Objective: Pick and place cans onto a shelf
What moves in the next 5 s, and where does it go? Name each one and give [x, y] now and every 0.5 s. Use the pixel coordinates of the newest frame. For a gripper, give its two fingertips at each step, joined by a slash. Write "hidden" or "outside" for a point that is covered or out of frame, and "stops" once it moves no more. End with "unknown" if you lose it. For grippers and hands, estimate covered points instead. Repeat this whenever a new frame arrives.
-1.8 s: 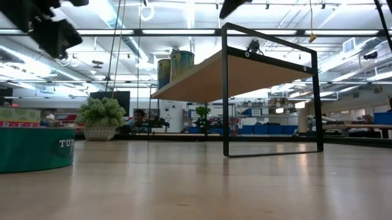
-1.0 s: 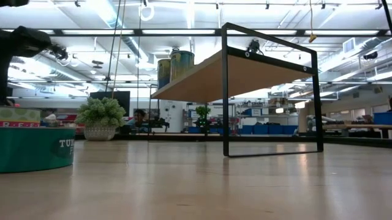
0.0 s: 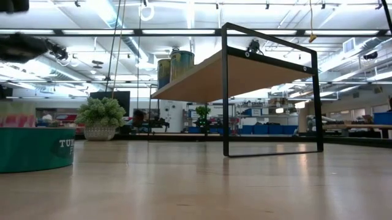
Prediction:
green can with pink label: [9, 125] [77, 70] [138, 40] [182, 46] [196, 62] [195, 66] [194, 69] stops
robot's left gripper: outside [41, 46]/[41, 46] [138, 18]/[138, 18] [180, 34]/[180, 33] [196, 53]/[196, 53] [196, 58]/[196, 58] [197, 58]/[197, 57] [201, 55]/[201, 55] [191, 34]/[190, 33] [151, 21]/[150, 20] [144, 0]/outside
robot's right gripper: outside outside outside outside outside outside/[257, 1] outside/[257, 1] outside/[257, 1] outside outside outside

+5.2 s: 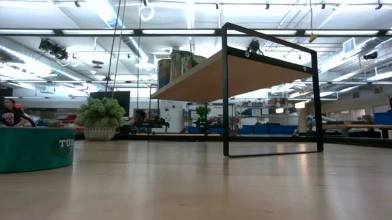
robot's left gripper: outside outside outside [89, 2]/[88, 2] outside [77, 12]/[77, 11] [74, 28]/[71, 24] [66, 36]/[60, 28] stops
robot's right gripper: outside outside outside/[305, 12] outside/[314, 12] outside/[320, 14] outside/[342, 33] outside/[366, 62] outside outside outside outside

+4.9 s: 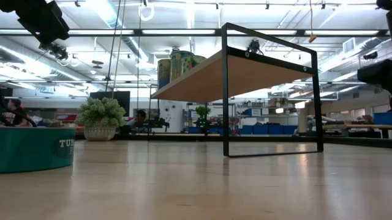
red and white can: hidden hidden [357, 12] [265, 3] [257, 49] [256, 57] [254, 65] hidden hidden hidden hidden
robot's left gripper: [65, 37]/[59, 28] [66, 36]/[59, 28] [65, 38]/[59, 30] [65, 38]/[59, 30] [65, 38]/[59, 30] [67, 38]/[61, 31] [67, 38]/[61, 31] [67, 38]/[61, 31] [64, 38]/[57, 30] [63, 38]/[57, 30] [55, 38]/[47, 28]
robot's right gripper: outside outside outside/[332, 11] outside/[257, 4] [249, 49]/[250, 55] [242, 62]/[247, 69] [239, 64]/[246, 71] [238, 64]/[247, 72] [237, 63]/[246, 71] [235, 58]/[244, 66] [234, 45]/[244, 56]

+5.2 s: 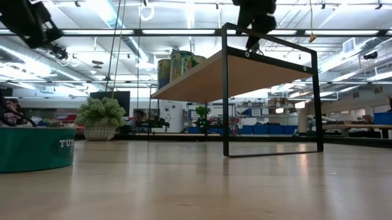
teal tuna can: [26, 150] [26, 150] [26, 150] [26, 150] [26, 150] [37, 141] [48, 132] [67, 118] [121, 83] [162, 55] [195, 37]
robot's left gripper: [40, 37]/[31, 26] outside outside outside [18, 155]/outside [49, 162]/outside [54, 156]/[0, 159] [89, 128]/[61, 122] [131, 94]/[126, 78] [162, 66]/[169, 52] [194, 46]/[207, 32]
robot's right gripper: [238, 36]/[247, 48] outside/[255, 19] outside outside outside outside outside outside outside outside outside

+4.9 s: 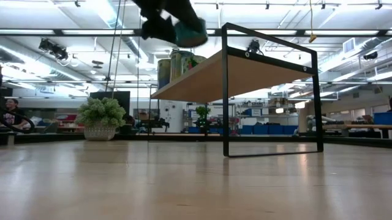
teal tuna can: [191, 33] [211, 53] [208, 57] [208, 58] [209, 57] [209, 57] [209, 57] [205, 64] stops
robot's left gripper: [187, 43]/[200, 28] [207, 62]/[221, 52] [203, 69]/[220, 60] [203, 67]/[221, 58] [204, 60]/[222, 52] [206, 56]/[222, 50] [211, 37]/[218, 39] [213, 46]/[215, 60] [214, 27]/[223, 29] [174, 21]/[177, 20] [137, 21]/[138, 18]

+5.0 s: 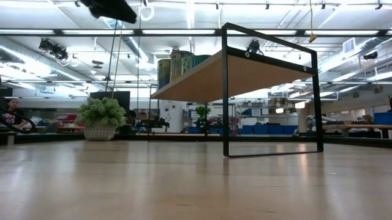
robot's left gripper: [137, 21]/[138, 18] [120, 28]/[120, 27] [106, 37]/[106, 37] [98, 39]/[99, 39] [102, 47]/[102, 47] [105, 60]/[105, 60] stops
robot's right gripper: outside outside/[297, 7] outside/[297, 21] [300, 3]/[302, 32] [302, 13]/[303, 42] [302, 30]/[302, 58] [303, 33]/[304, 60] [302, 43]/[308, 61] stops

